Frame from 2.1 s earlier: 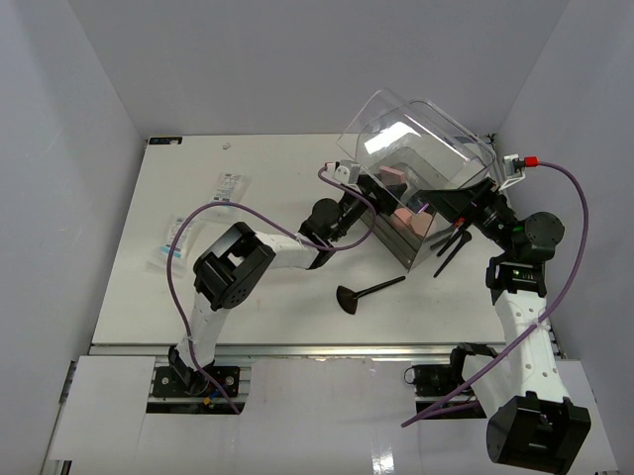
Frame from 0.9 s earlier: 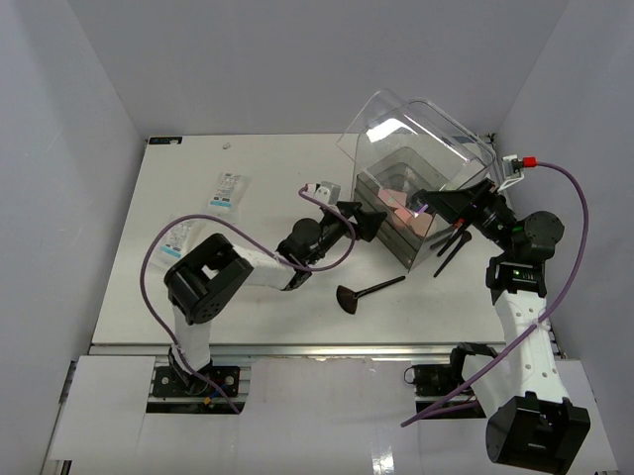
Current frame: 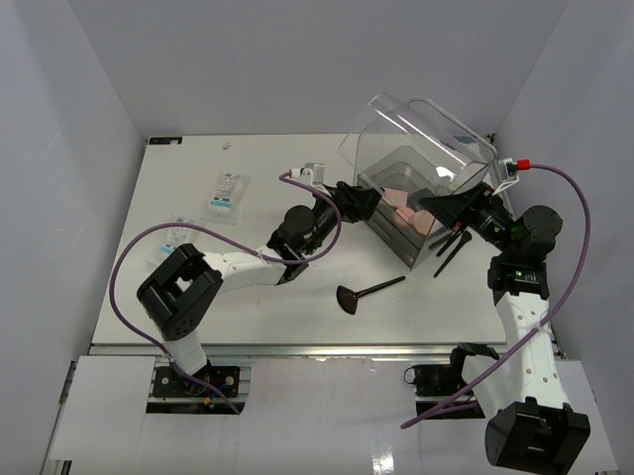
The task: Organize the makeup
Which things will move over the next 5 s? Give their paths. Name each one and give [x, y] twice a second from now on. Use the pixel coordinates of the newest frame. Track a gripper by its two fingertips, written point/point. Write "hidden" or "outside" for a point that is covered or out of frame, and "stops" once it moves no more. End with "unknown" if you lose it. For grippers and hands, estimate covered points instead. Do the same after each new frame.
clear organizer lid: [409, 143] [407, 156] [409, 174] stops
clear organizer drawer: [400, 210] [400, 210] [400, 210] [400, 210] [400, 210] [390, 217] [375, 229] stops
robot's left gripper: [362, 187]/[383, 189] [357, 197]/[378, 198] [347, 228]/[364, 222] [365, 226]/[376, 221] [380, 218]/[385, 215] [379, 219]/[380, 218] [350, 240]/[351, 239] [341, 242]/[349, 238] [298, 226]/[319, 234] [241, 236]/[272, 247] [221, 244]/[254, 252]
robot's right gripper: [421, 198]/[423, 198] [429, 212]/[440, 209] [425, 242]/[434, 235] [417, 255]/[425, 245] [418, 255]/[426, 244] [418, 255]/[427, 243] [415, 257]/[425, 244] [413, 270]/[422, 243] [395, 312]/[389, 287] [365, 315]/[356, 299] [358, 307]/[350, 290]

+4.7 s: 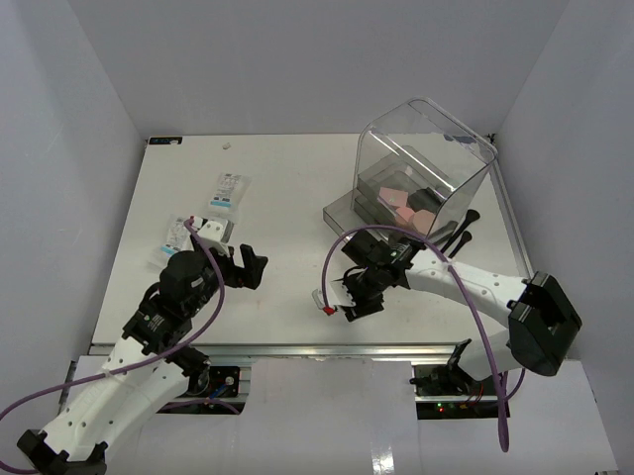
black fan brush: hidden [367, 293] [365, 295] [341, 302] [305, 311] [305, 311] [305, 311] [306, 310] [318, 272] [358, 218] [369, 237]
robot's left gripper: [234, 247]/[266, 257] [219, 244]/[252, 252] stops
robot's right gripper: [358, 314]/[349, 298] [359, 304]/[352, 288] [358, 299]/[355, 290] [332, 305]/[331, 303] [326, 256]/[326, 256] [323, 317]/[314, 287] [314, 320]/[309, 300] [311, 312]/[311, 309] [324, 260]/[324, 256] [365, 226]/[371, 218] [360, 257]/[366, 234]

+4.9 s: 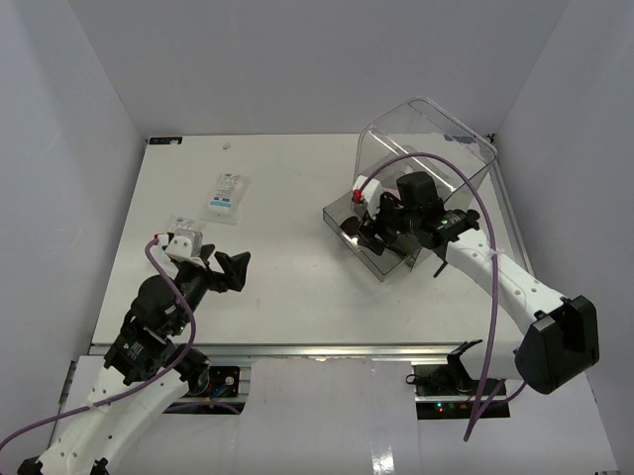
slim black makeup brush: [454, 253] [454, 253] [454, 253] [454, 253] [454, 253] [454, 253] [455, 254] [460, 257] [468, 256] [479, 228] [438, 209]
robot's right gripper: [358, 241]/[370, 219] [407, 268]/[417, 246] [460, 272]/[475, 265] [462, 247]/[489, 249] [454, 243]/[481, 253] [448, 250]/[466, 258] [452, 253]/[462, 258] [457, 255]/[462, 257] [462, 258]/[464, 259] [489, 228]/[492, 229] [429, 211]/[430, 208]

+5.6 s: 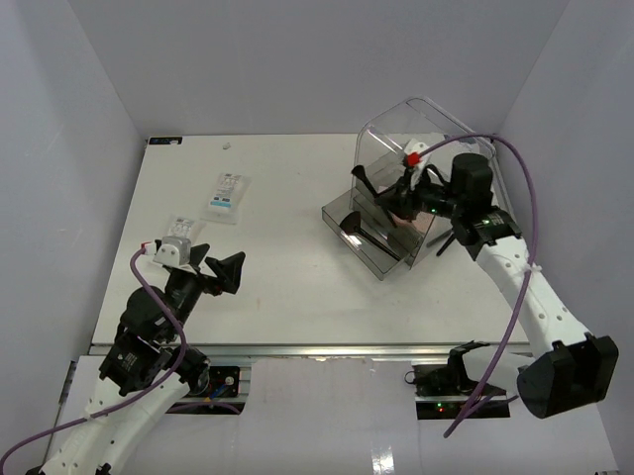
slim black makeup brush: [373, 194] [368, 216] [353, 213] [346, 210] stops
black powder brush: [459, 232] [459, 232] [459, 232] [459, 232] [459, 232] [459, 232] [459, 232] [459, 232] [459, 232] [463, 231] [477, 231]
robot's right gripper: [374, 199]/[375, 197] [367, 218]/[372, 212] [358, 244]/[369, 219] [407, 259]/[425, 226] [453, 253]/[476, 246] [470, 237]/[494, 249] [456, 230]/[474, 243] [453, 228]/[468, 239] [449, 230]/[458, 235] [452, 234]/[456, 235] [470, 236]/[473, 238]

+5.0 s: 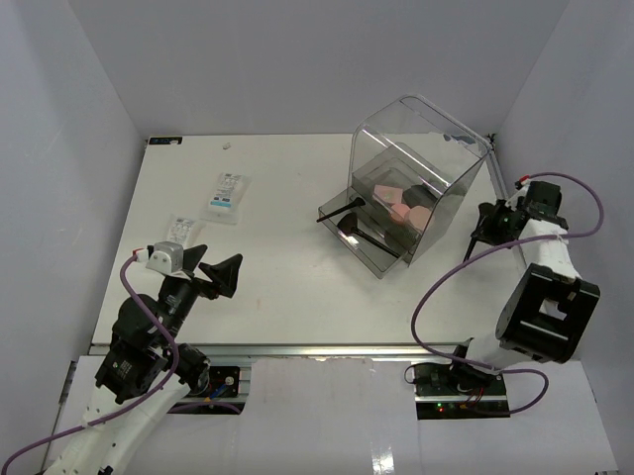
slim black makeup brush: [342, 210] [342, 210] [342, 210] [342, 210] [342, 210] [342, 210] [342, 211] [344, 212] [351, 213] [364, 221] hidden
black powder brush: [477, 231] [502, 178] [395, 153] [352, 201] [362, 233] [361, 244] stops
robot's right gripper: [473, 235]/[476, 237] [497, 183]/[502, 183] [394, 164]/[397, 161] [356, 208]/[358, 206] [349, 228]/[361, 213] [327, 244]/[326, 220] [316, 229]/[314, 210] [315, 221]/[315, 219] [323, 211]/[323, 209] [335, 211]/[338, 201] [316, 260]/[316, 259]

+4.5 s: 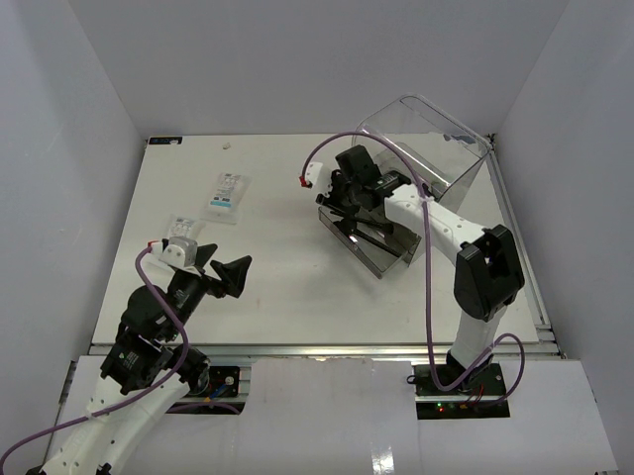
clear organizer drawer: [369, 229] [369, 229] [380, 223] [396, 208] stops
clear organizer drawer: [394, 217] [394, 217] [394, 217] [395, 216] [395, 216] [395, 216] [395, 216] [397, 215] [393, 218] [371, 239] [369, 240]
robot's left gripper: [218, 244]/[250, 255] [218, 244]/[250, 255] [217, 243]/[250, 255] [223, 243]/[255, 257] [284, 252]/[304, 258] [350, 238]/[364, 236] [372, 228]/[378, 226] [378, 224]/[380, 223] [371, 230]/[372, 229] [346, 251]/[349, 249] [319, 229]/[340, 227]
robot's right gripper: [335, 210]/[339, 200] [315, 256]/[315, 255] [349, 247]/[350, 245] [375, 223]/[377, 219] [363, 221]/[367, 215] [393, 216]/[398, 205] [400, 227]/[405, 217] stops

